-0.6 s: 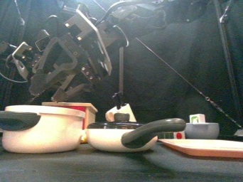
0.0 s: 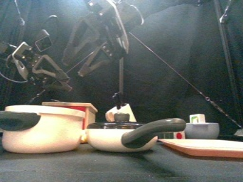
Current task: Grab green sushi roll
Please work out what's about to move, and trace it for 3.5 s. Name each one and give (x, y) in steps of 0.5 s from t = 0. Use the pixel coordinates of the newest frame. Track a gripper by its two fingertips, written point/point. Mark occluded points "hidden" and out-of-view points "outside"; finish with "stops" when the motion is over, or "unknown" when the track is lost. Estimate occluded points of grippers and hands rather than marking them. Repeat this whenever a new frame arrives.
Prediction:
right gripper: (65, 65)/(80, 76) (91, 77)/(107, 86) (118, 90)/(133, 96) (144, 102)/(159, 106) (151, 123)/(167, 125) (154, 131)/(171, 132) (156, 136)/(175, 137) (158, 138)/(173, 138)

